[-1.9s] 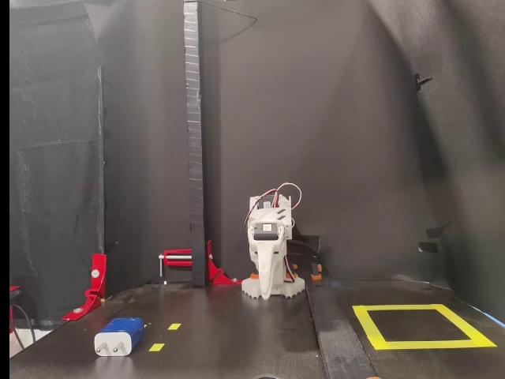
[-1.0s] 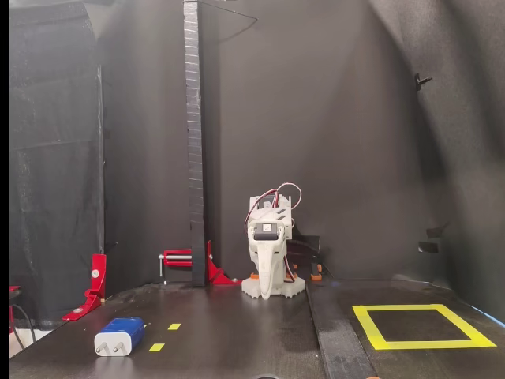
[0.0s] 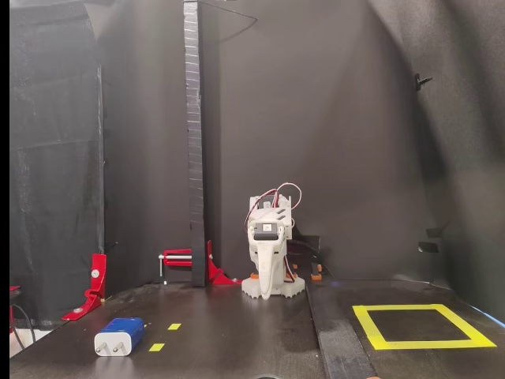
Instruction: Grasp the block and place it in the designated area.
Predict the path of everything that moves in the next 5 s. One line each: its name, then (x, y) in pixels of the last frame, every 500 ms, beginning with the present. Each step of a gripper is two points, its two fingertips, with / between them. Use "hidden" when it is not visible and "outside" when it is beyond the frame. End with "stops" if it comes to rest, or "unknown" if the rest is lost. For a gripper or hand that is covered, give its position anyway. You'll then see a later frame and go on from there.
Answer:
gripper: (267, 298)/(267, 298) (267, 298)/(267, 298) (267, 298)/(267, 298) (265, 273)/(265, 273) (262, 219)/(262, 219) (261, 200)/(261, 200) (222, 204)/(222, 204) (165, 217)/(165, 217) (156, 215)/(156, 215) (130, 212)/(130, 212) (91, 234)/(91, 234)

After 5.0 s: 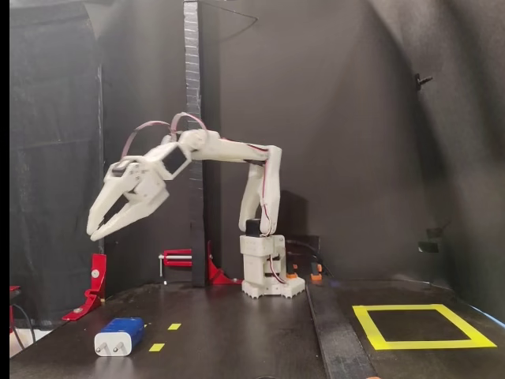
gripper: (91, 234)/(91, 234) (100, 260)/(100, 260) (115, 272)/(115, 272) (116, 277)/(116, 277) (105, 276)/(105, 276) (119, 278)/(119, 278) (121, 278)/(121, 278) (118, 278)/(162, 284) (113, 282)/(159, 288) (100, 317)/(147, 321) (100, 341)/(147, 344)

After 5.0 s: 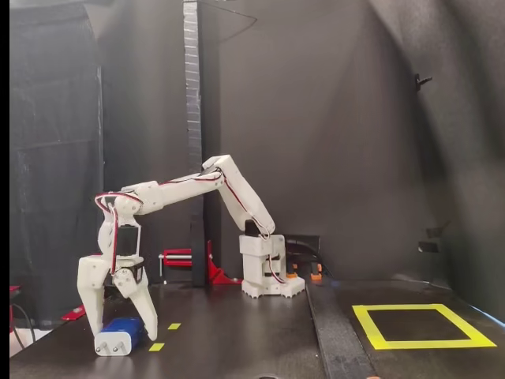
blue and white charger block: (119, 337) (119, 337) (117, 337) (117, 336) (120, 328) (131, 293) (140, 267) (148, 256) (182, 263) (216, 269) (285, 270)
gripper: (100, 341)/(147, 344) (99, 347)/(147, 349) (99, 350)/(134, 352) (100, 350)/(135, 351) (101, 336)/(135, 337) (112, 299)/(145, 300) (127, 273)/(159, 275) (135, 265)/(167, 266) (148, 270)/(180, 272) (196, 284)/(231, 285) (262, 280)/(299, 280)

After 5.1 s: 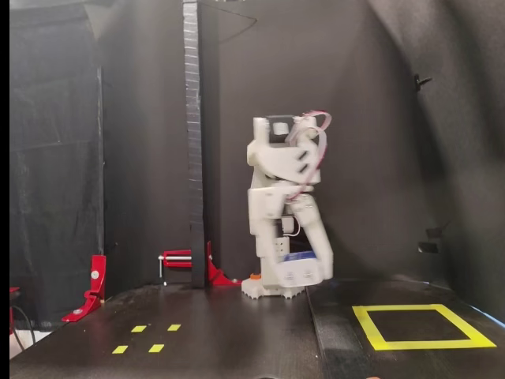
blue and white charger block: (300, 269) (362, 265) (392, 265) (398, 262) (401, 278) (404, 303) (406, 314) stops
gripper: (275, 281)/(312, 280) (338, 278)/(375, 276) (374, 277)/(409, 276) (382, 272)/(414, 271) (381, 284)/(413, 285) (385, 316)/(417, 319) (388, 324)/(419, 327) (386, 323)/(418, 327) (383, 320)/(433, 325) (382, 318)/(432, 323) (377, 276)/(428, 277)

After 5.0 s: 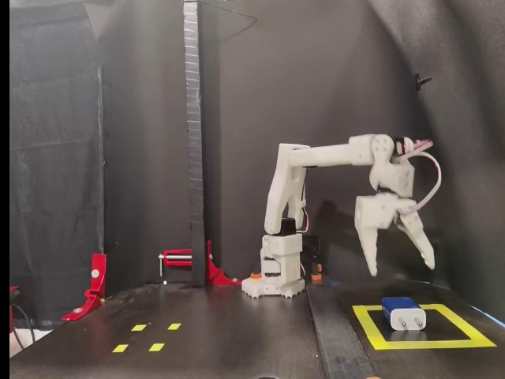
gripper: (377, 276)/(428, 277) (373, 265)/(425, 264) (373, 267)/(379, 267) (378, 268)/(378, 268) (382, 269)/(382, 269) (376, 270)/(376, 270) (326, 280)/(326, 280) (261, 285)/(261, 285) (239, 285)/(239, 285) (239, 261)/(239, 261) (243, 245)/(243, 245)

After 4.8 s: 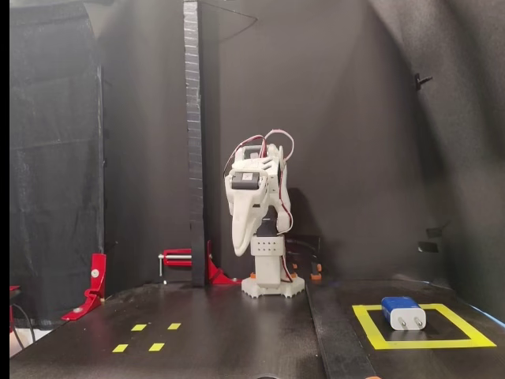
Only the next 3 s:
gripper: (240, 249)/(240, 249) (249, 250)/(249, 250) (251, 259)/(251, 259) (260, 285)/(260, 285) (265, 298)/(265, 298) (266, 298)/(266, 298) unknown

